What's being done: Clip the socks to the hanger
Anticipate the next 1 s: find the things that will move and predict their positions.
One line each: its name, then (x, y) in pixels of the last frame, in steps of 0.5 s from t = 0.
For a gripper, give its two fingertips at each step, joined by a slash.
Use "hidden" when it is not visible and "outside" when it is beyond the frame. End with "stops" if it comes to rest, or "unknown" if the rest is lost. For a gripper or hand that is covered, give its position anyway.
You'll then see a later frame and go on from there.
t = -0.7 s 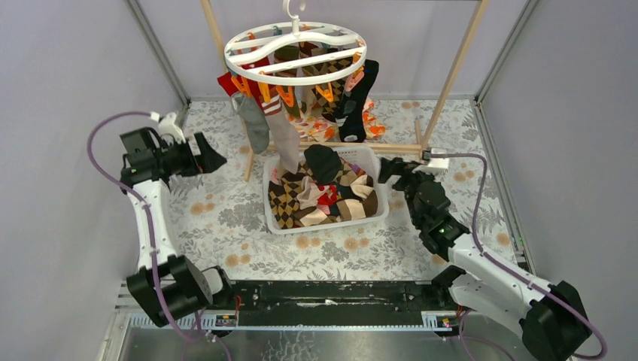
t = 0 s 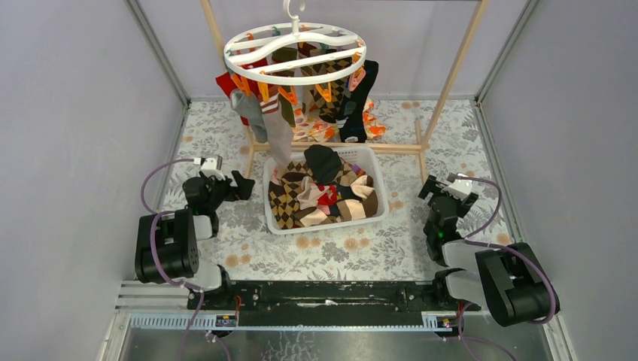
robot's right gripper: (435, 181)/(462, 193) (418, 174)/(446, 178) (417, 175)/(444, 179)

